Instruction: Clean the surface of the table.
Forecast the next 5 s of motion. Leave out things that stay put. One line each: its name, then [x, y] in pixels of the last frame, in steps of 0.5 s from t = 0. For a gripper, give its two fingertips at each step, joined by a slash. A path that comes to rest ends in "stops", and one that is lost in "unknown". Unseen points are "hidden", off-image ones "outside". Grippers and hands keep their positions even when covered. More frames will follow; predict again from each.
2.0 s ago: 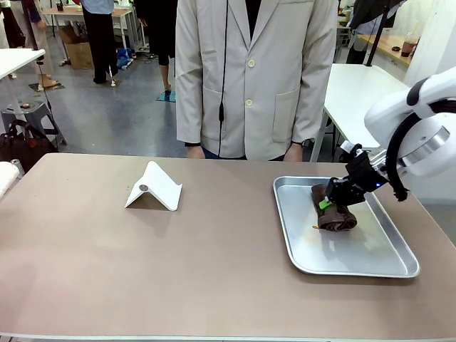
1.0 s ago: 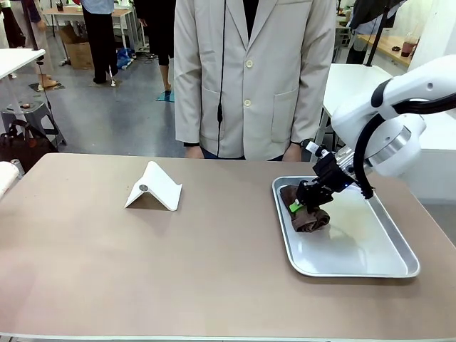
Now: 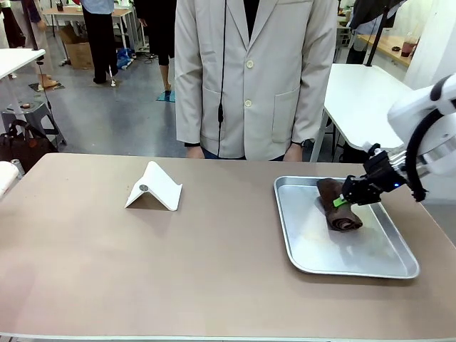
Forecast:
brown towel: [338, 205] [344, 195] [363, 176] [398, 189] [402, 189] [413, 194] [426, 200] [428, 202] [428, 202] [420, 198] [379, 181]
pink lint roller with black grip: [0, 187] [0, 187] [0, 187] [0, 187] [0, 187] [0, 187] [0, 187] [0, 187] [0, 187] [5, 183] [32, 164]
robot's right gripper: [337, 207]/[335, 206] [346, 189]/[345, 187] [371, 164]/[372, 161] [405, 174]/[407, 171] [411, 175]/[414, 172] [423, 185]/[425, 182] [448, 186]/[451, 183] [446, 187]/[450, 183] [446, 187]/[450, 183] [446, 187]/[450, 183] [437, 171]/[441, 168]

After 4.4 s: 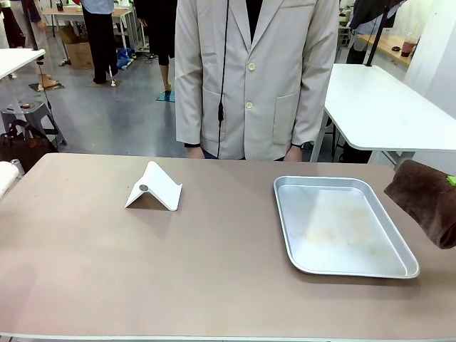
brown towel: [428, 202] [387, 185] [346, 168] [299, 157] [254, 181] [248, 196] [248, 200] [244, 203] [240, 206] stops
pink lint roller with black grip: [0, 187] [27, 168] [54, 149] [83, 132] [106, 141] [112, 147] [118, 151] [133, 161] [150, 173] [159, 174] [160, 170]
robot's left gripper: outside outside outside [53, 129]/[55, 137] [80, 136]/[81, 144] [87, 144]/[87, 151] [88, 145]/[88, 152] [125, 146]/[123, 152] [140, 159]/[134, 164] [145, 157]/[140, 161] [149, 157]/[143, 160]
robot's right gripper: [446, 187]/[450, 183] [443, 177]/[447, 173] [382, 159]/[385, 155] [305, 142]/[305, 138] [250, 168]/[250, 165] [247, 187]/[246, 184] [247, 187]/[246, 184] [236, 193]/[235, 191] stops

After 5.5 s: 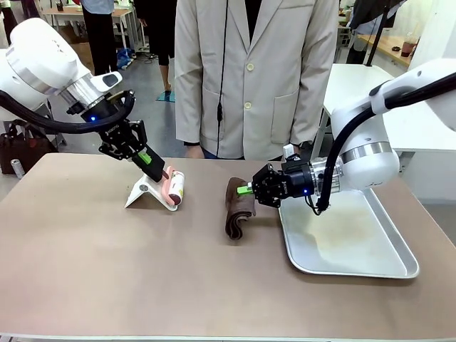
brown towel: [239, 207] [239, 207] [238, 206] [236, 205] [235, 205] [235, 206] [235, 211] [236, 215] [239, 216] [241, 217] [244, 216]
pink lint roller with black grip: [162, 177] [163, 178] [162, 178] [160, 177] [160, 178] [159, 180] [158, 180] [158, 179] [160, 183] [174, 194] [194, 203]
robot's left gripper: [150, 164]/[144, 167] [151, 165]/[146, 168] [152, 166]/[147, 169] [147, 165]/[141, 169] [146, 169]/[140, 172] [144, 169]/[139, 173] [142, 169]/[137, 173] [142, 168]/[134, 174] [138, 168]/[124, 179] [139, 161]/[117, 179] [137, 158]/[116, 176]
robot's right gripper: [238, 196]/[238, 193] [238, 195]/[237, 192] [237, 195]/[237, 192] [235, 194]/[234, 191] [234, 193]/[233, 191] [234, 194]/[233, 191] [237, 205]/[235, 202] [242, 211]/[233, 196] [247, 213]/[233, 191] stops

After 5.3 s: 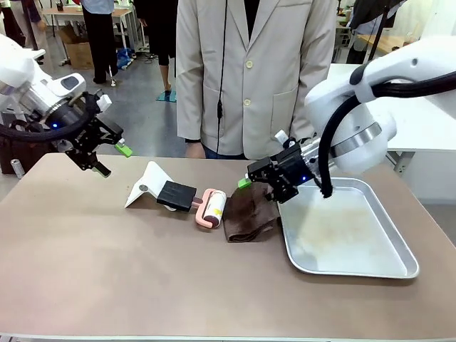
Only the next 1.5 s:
robot's left gripper: [131, 157]/[111, 175] [86, 157]/[81, 180] [19, 167]/[29, 198] [12, 138]/[31, 177]
robot's right gripper: [257, 204]/[239, 186] [277, 187]/[257, 167] [297, 205]/[292, 177] [343, 212]/[355, 177]

